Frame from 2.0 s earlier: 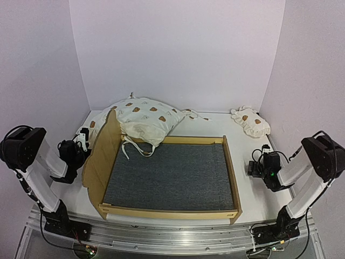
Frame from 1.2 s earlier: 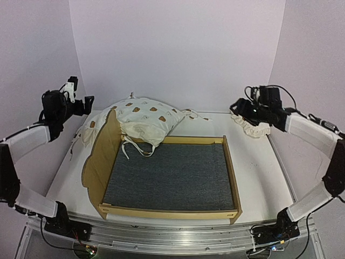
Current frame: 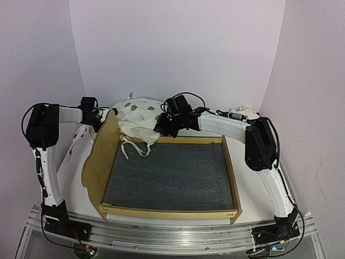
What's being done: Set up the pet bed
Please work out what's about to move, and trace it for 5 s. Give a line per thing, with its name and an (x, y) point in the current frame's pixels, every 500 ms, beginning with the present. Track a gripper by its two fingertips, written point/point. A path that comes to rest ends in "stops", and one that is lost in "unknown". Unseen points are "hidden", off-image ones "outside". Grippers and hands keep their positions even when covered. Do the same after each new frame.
cream bear-print cushion with ties: (135, 119) (160, 92) (187, 106) (181, 175) (179, 195) (179, 195) (172, 179) (168, 165) (167, 162) (166, 161) (165, 142)
wooden pet bed frame: (161, 174) (161, 174) (161, 174) (161, 174) (161, 174) (161, 173) (157, 158) (153, 147) (153, 144) stops
robot's left gripper: (106, 123)/(106, 123) (126, 73)/(126, 73) (159, 78)/(159, 78) (153, 132)/(149, 147) (129, 92)/(142, 111) (104, 118)/(118, 130) (115, 107)/(119, 109) (114, 81)/(128, 90) (132, 107)/(144, 122) (133, 135)/(133, 135) (139, 99)/(139, 99)
robot's right gripper: (156, 130)/(156, 130) (199, 82)/(199, 82) (241, 97)/(241, 97) (242, 163)/(253, 170) (236, 150)/(252, 156) (223, 153)/(229, 155) (222, 142)/(224, 143) (215, 127)/(225, 130) (199, 123)/(213, 130) (203, 133)/(203, 133) (207, 116)/(207, 116)

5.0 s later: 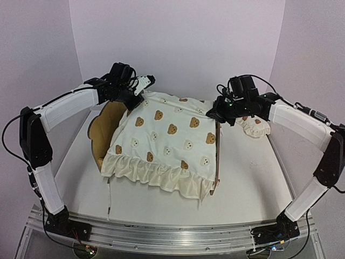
cream bear-print cushion with ties: (165, 142) (164, 147) (164, 147) (163, 144) (157, 137) stops
robot's left gripper: (139, 99)/(139, 99) (136, 101)/(146, 117) (199, 143)/(200, 166) (197, 152)/(197, 152) (180, 126)/(180, 126) (179, 127)/(179, 127) (178, 126)/(178, 126) (175, 123)/(175, 124) stops
robot's right gripper: (208, 115)/(208, 115) (215, 124)/(229, 129) (236, 164)/(251, 166) (235, 169)/(244, 168) (209, 158)/(213, 152) (198, 154)/(201, 149) (201, 150)/(201, 150) (199, 148)/(199, 148) (205, 152)/(210, 144) (202, 153)/(206, 144) (201, 149)/(204, 142)

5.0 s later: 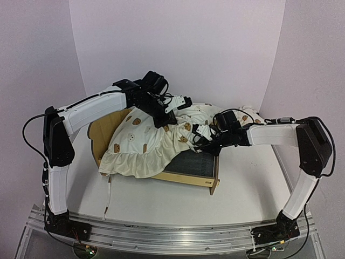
robot's left gripper: (175, 123)/(175, 123) (175, 123)/(175, 123) (175, 123)/(175, 123) (173, 132)/(173, 132) (173, 133)/(173, 133) (173, 133)/(173, 133) (172, 132)/(172, 132) (172, 132)/(172, 132) (172, 134)/(172, 134) (170, 139)/(171, 139) (174, 151)/(175, 151)
robot's right gripper: (201, 148)/(204, 143) (208, 140)/(208, 140) (195, 164)/(195, 164) (190, 192)/(196, 183) (191, 167)/(197, 159) (189, 157)/(189, 157) (187, 151)/(187, 151) (188, 156)/(188, 156) (196, 164)/(196, 164) (192, 174)/(193, 173) (197, 163)/(206, 162)

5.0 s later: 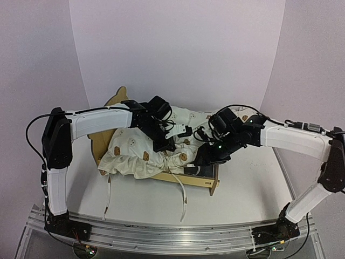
cream bear-print cushion with ties: (158, 140) (158, 140) (159, 140) (159, 141) (160, 141) (160, 141) (160, 141) (160, 140) (160, 135) (159, 133) (156, 136)
wooden pet bed frame: (153, 145) (153, 145) (153, 145) (153, 145) (153, 145) (153, 145) (153, 145) (153, 144) (154, 140) (152, 137) (149, 139)
robot's left gripper: (174, 150)/(174, 150) (175, 152)/(175, 152) (175, 151)/(175, 152) (172, 145)/(173, 154) (176, 147)/(176, 159) (189, 168)/(189, 177) (183, 179)/(182, 191) (183, 182)/(183, 184) (193, 168)/(193, 170) (196, 161)/(196, 162) (187, 166)/(187, 168)
robot's right gripper: (195, 164)/(204, 163) (196, 171)/(202, 169) (195, 175)/(195, 175) (194, 175)/(198, 175) (207, 168)/(218, 167) (213, 173)/(223, 173) (211, 176)/(221, 176) (212, 176)/(222, 176) (218, 165)/(226, 165) (198, 184)/(203, 180) (214, 177)/(221, 173)

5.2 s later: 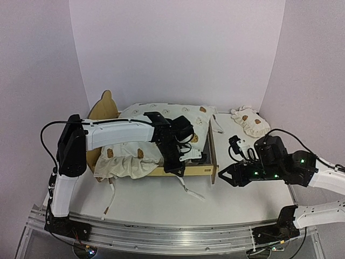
robot's left gripper: (182, 173)/(182, 175) (182, 172)/(183, 181) (189, 151)/(191, 167) (181, 144)/(184, 153) (176, 140)/(176, 140) (176, 141)/(176, 141) (176, 141)/(176, 141) (173, 144)/(173, 144) stops
robot's right gripper: (219, 175)/(227, 171) (218, 176)/(228, 172) (212, 166)/(220, 165) (207, 163)/(214, 163) (197, 162)/(204, 162) (197, 164)/(198, 164) (197, 170)/(197, 170) (191, 173)/(191, 173) (190, 167)/(199, 166) (196, 189)/(201, 184) (191, 187)/(195, 184)

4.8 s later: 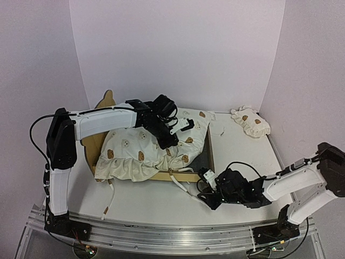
robot's left gripper: (175, 144)/(175, 145) (175, 145)/(175, 145) (176, 145)/(176, 145) (178, 144)/(178, 144) (184, 141)/(184, 141) (188, 136)/(193, 147) (176, 153)/(178, 164) (173, 190)/(173, 200) (172, 178)/(176, 187) (170, 171)/(177, 176) (176, 169)/(182, 174)
robot's right gripper: (198, 195)/(202, 191) (188, 185)/(194, 182) (184, 179)/(192, 175) (193, 174)/(193, 174) (213, 180)/(213, 180) (231, 191)/(231, 191) (214, 206)/(214, 206) (193, 208)/(195, 208) (202, 197)/(210, 197) (205, 204)/(207, 204) (212, 193)/(212, 193)

